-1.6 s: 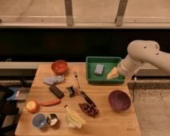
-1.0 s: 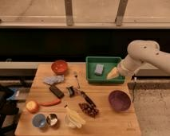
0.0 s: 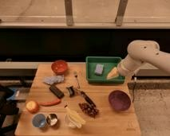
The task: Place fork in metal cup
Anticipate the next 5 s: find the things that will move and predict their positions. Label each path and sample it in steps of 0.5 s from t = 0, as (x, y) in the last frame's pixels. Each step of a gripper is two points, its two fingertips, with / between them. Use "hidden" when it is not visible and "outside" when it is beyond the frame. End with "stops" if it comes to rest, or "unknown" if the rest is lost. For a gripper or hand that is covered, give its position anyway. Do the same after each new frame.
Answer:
robot's right gripper: (110, 78)/(127, 82) (110, 78)/(127, 82) (108, 76)/(124, 79) (90, 70)/(106, 71) (74, 67)/(90, 65) (74, 67)/(90, 65) (67, 72)/(82, 69) (65, 78)/(79, 75) (67, 79)/(81, 75) (68, 79)/(82, 76) (71, 80)/(85, 78)

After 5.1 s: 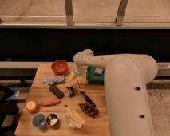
metal fork: (77, 79) (77, 79) (77, 79) (76, 80) (75, 80) (75, 79) (75, 75) (75, 72) (68, 75) (62, 82) (59, 86)
robot's right gripper: (72, 80)/(85, 78) (73, 80)/(86, 78) (73, 80)/(85, 78) (73, 80)/(78, 79) (74, 80)/(75, 80) (74, 79)/(75, 79) (77, 74)/(77, 74) (76, 71)/(76, 71) (69, 73)/(70, 73) (62, 80)/(63, 80) (60, 83)/(61, 83)

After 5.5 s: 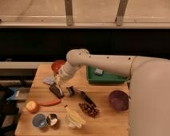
metal fork: (58, 86) (54, 94) (49, 102) (46, 106) (48, 110) (50, 110) (51, 109) (52, 110) (53, 109) (52, 108) (51, 107)
robot's right gripper: (60, 83)/(61, 83) (57, 90)/(58, 90) (51, 98)/(52, 98) (47, 103)/(48, 103) (49, 107)/(50, 107) (51, 108)/(52, 108) (53, 108)/(54, 108) (53, 109)/(54, 108) (54, 108)/(55, 108) (54, 107)/(55, 107) (53, 106)/(54, 106)

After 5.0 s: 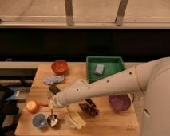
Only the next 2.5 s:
metal fork: (51, 107) (52, 110) (53, 116) (51, 123) (51, 125) (53, 122)
robot's right gripper: (53, 106)/(54, 106) (54, 109)/(55, 108) (55, 115)/(57, 114) (52, 121)/(53, 121) (50, 123)/(55, 122) (51, 119)/(57, 118)

